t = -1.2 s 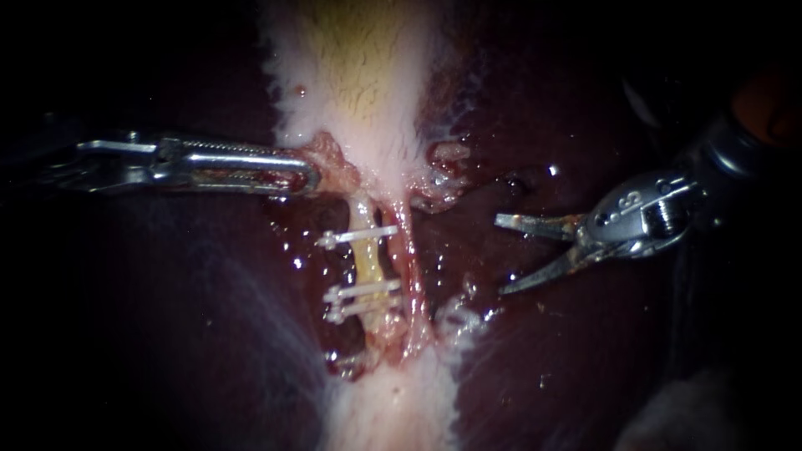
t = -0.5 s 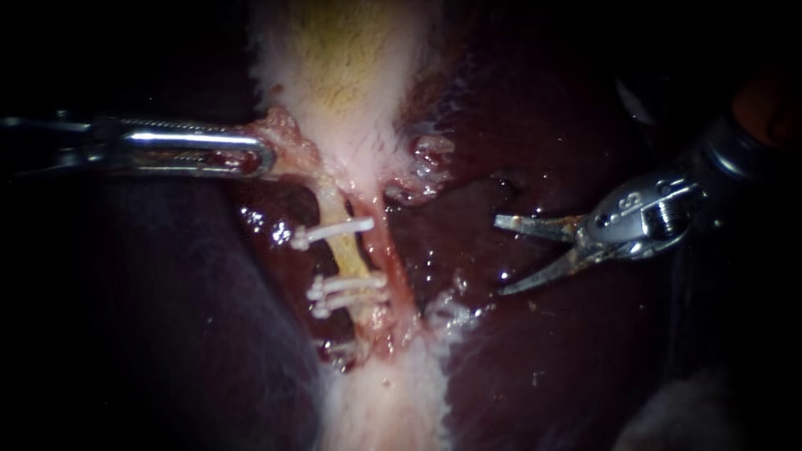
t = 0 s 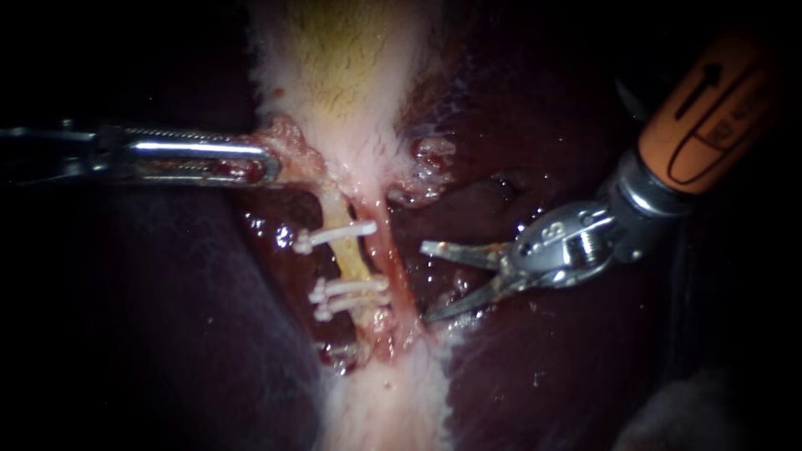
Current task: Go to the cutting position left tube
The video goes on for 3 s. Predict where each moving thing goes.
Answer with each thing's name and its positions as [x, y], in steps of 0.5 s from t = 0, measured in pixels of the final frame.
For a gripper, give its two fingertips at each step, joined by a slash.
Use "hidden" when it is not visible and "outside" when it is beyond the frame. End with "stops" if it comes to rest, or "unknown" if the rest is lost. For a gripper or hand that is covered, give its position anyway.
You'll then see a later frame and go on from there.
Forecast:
yellow tube with white clips: [350, 259] [350, 261] [348, 262] [339, 264] [327, 265] [317, 263] [317, 266]
right gripper: [422, 247]/[426, 318] [372, 256]/[373, 324] [357, 248]/[348, 312] [323, 262]/[324, 325] [288, 265]/[293, 328] [260, 257]/[261, 319] [250, 263]/[250, 327]

